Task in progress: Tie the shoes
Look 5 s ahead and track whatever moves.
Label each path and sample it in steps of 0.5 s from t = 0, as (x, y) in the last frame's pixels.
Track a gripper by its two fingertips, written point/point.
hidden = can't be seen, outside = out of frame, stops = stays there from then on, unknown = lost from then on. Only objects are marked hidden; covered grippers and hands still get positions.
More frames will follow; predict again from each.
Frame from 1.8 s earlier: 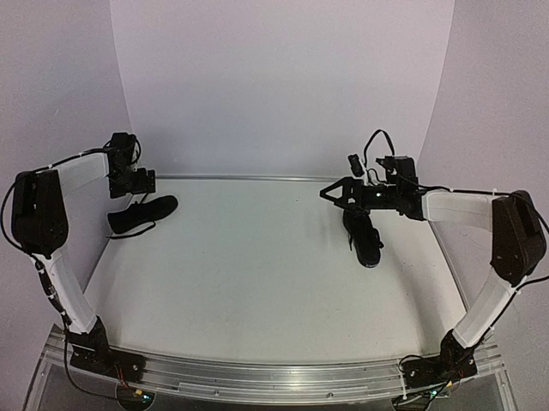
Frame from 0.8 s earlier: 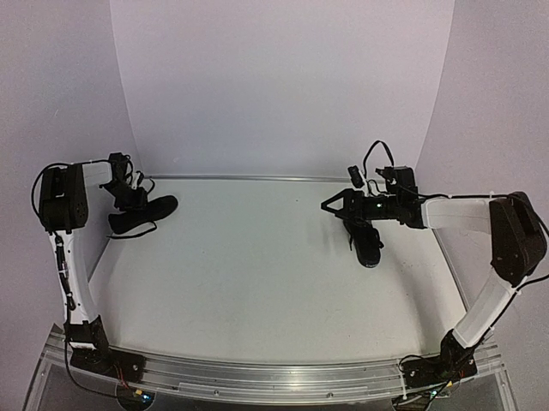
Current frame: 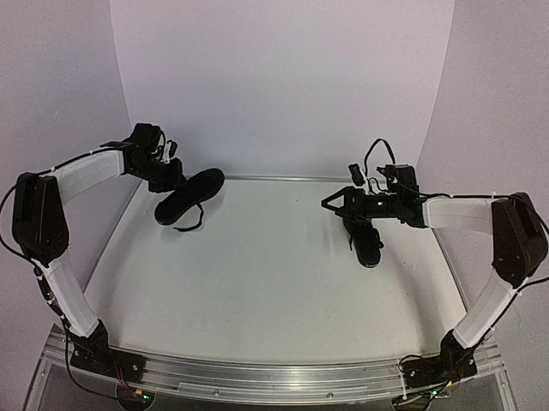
black lace-up shoe: (190, 196) (237, 196) (234, 214) (224, 234) (222, 234) (221, 231) (220, 229) (220, 228) (220, 223) (219, 219) (212, 218)
left gripper: (183, 186)/(180, 184) (228, 185)/(226, 182) (227, 204)/(224, 201) (218, 224)/(216, 222) (216, 225)/(213, 222) (214, 222)/(212, 219) (213, 219)/(210, 217) (213, 218)/(210, 215) (213, 212)/(210, 209) (211, 208)/(208, 205) (204, 206)/(202, 204)
right gripper: (321, 204)/(322, 202) (328, 202)/(329, 200) (306, 233)/(308, 232) (280, 271)/(281, 269) (275, 277)/(274, 273) (273, 280)/(270, 271) (272, 282)/(266, 270) (267, 275)/(263, 264) (243, 279)/(248, 274) (230, 287)/(237, 281) (239, 296)/(241, 285)

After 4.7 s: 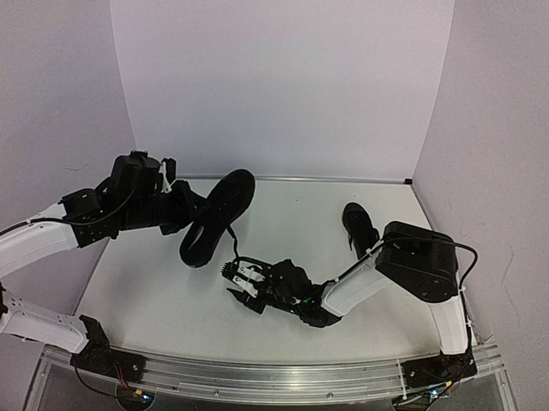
black lace-up shoe: (218, 218) (209, 218) (233, 263) (268, 281) (284, 282) (287, 283) (284, 284) (279, 286) (272, 288) stops
left gripper: (210, 206)/(208, 204) (201, 206)/(199, 204) (228, 254)/(225, 251) (266, 275)/(264, 273) (274, 248)/(268, 245) (217, 247)/(211, 243) (213, 267)/(211, 258) (213, 284)/(214, 273) (216, 279)/(217, 271) (213, 270)/(214, 264) (214, 279)/(216, 271)
right gripper: (226, 289)/(234, 283) (245, 300)/(245, 286) (271, 276)/(268, 269) (307, 255)/(304, 251) (314, 263)/(312, 254) (292, 277)/(292, 269) (294, 285)/(293, 277) (293, 291)/(292, 284) (288, 294)/(287, 287) (286, 297)/(286, 290) (286, 298)/(286, 290)

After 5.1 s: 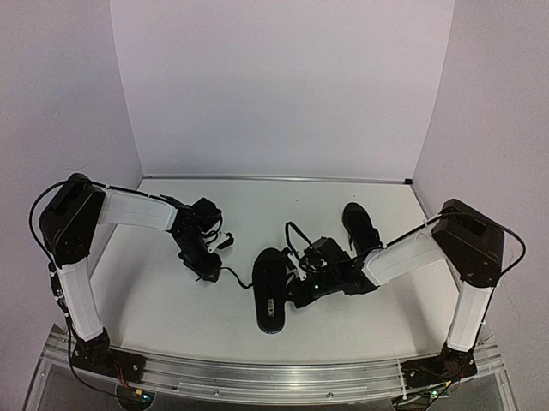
left gripper: (214, 282)/(217, 273) (208, 277)/(209, 275) (180, 241)/(180, 240) (182, 252)/(181, 250) (202, 261)/(202, 259) (195, 269)/(194, 267) (203, 273)/(202, 271) (229, 271)/(228, 269) (256, 260)/(255, 257) (262, 261)/(261, 259) (267, 264)/(267, 261)
right gripper: (286, 298)/(286, 290) (298, 301)/(299, 298) (344, 282)/(344, 280) (359, 277)/(360, 274) (286, 223)/(287, 222) (205, 252)/(206, 250) (204, 259)/(207, 256) (262, 170)/(264, 167) (312, 87)/(315, 83) (311, 142)/(314, 139) (309, 193)/(311, 190)

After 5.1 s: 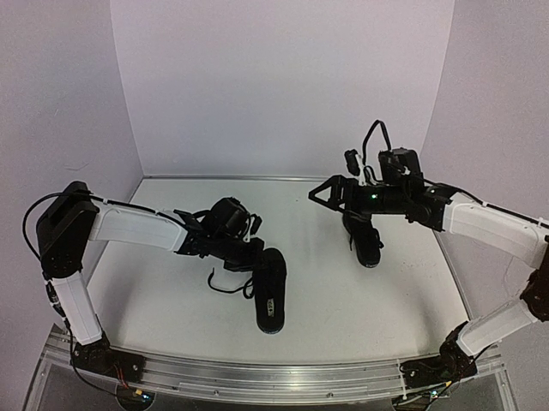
left gripper: (269, 265)/(268, 262) (268, 267)/(267, 264) (265, 278)/(265, 272) (267, 278)/(267, 272) (267, 279)/(267, 273) (265, 278)/(265, 273) (262, 278)/(262, 273) (250, 279)/(248, 274) (233, 287)/(224, 283) (234, 291)/(227, 289) (226, 275)/(223, 274)
right gripper: (308, 197)/(310, 194) (306, 207)/(307, 204) (301, 245)/(303, 241) (281, 276)/(283, 272) (267, 290)/(269, 285) (266, 287)/(268, 283) (267, 285)/(268, 282) (274, 289)/(275, 287) (281, 294)/(282, 292) (283, 296)/(284, 294) (286, 300)/(287, 298)

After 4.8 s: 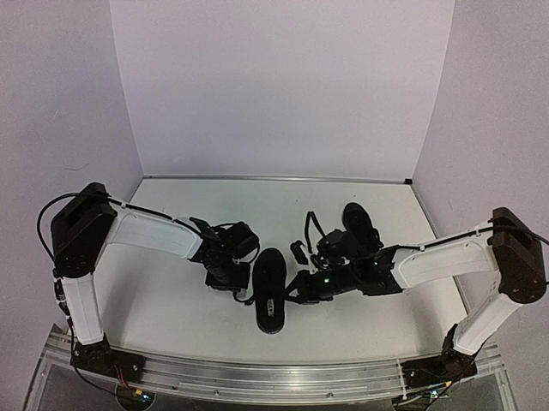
left gripper: (239, 290)/(236, 289) (211, 259)/(209, 258) (204, 244)/(201, 243) (194, 249)/(191, 248) (180, 256)/(178, 255) (174, 265)/(171, 264) (176, 270)/(173, 269) (188, 253)/(180, 252) (198, 265)/(206, 258) (217, 283)/(227, 274) (235, 290)/(241, 283)
right gripper: (283, 296)/(284, 295) (291, 303)/(292, 301) (330, 290)/(331, 288) (371, 293)/(373, 290) (380, 299)/(382, 297) (382, 304)/(383, 301) (372, 300)/(378, 296) (337, 278)/(347, 273) (299, 259)/(305, 255) (288, 254)/(291, 251) (300, 248)/(303, 245)

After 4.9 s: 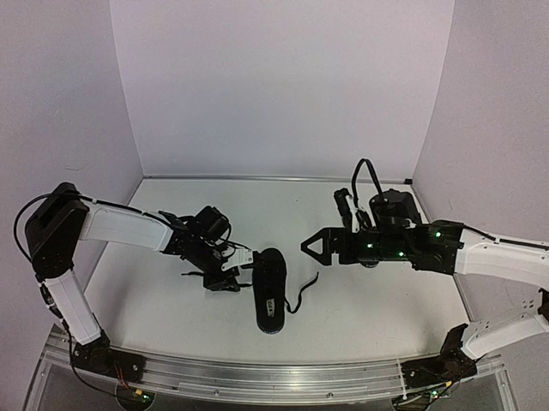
left gripper: (233, 291)/(239, 283) (242, 284)/(246, 279) (251, 277)/(252, 274) (263, 270)/(264, 267) (272, 265)/(272, 263) (273, 265)/(273, 262) (270, 272)/(270, 269) (274, 280)/(274, 276) (278, 275)/(278, 272) stops
right gripper: (300, 247)/(303, 245) (301, 251)/(303, 248) (301, 255)/(303, 251) (287, 262)/(288, 257) (276, 266)/(278, 261) (275, 265)/(276, 262) (276, 263)/(277, 261) (277, 263)/(278, 262) (279, 264)/(279, 262) (295, 271)/(299, 268) (298, 285)/(304, 279)

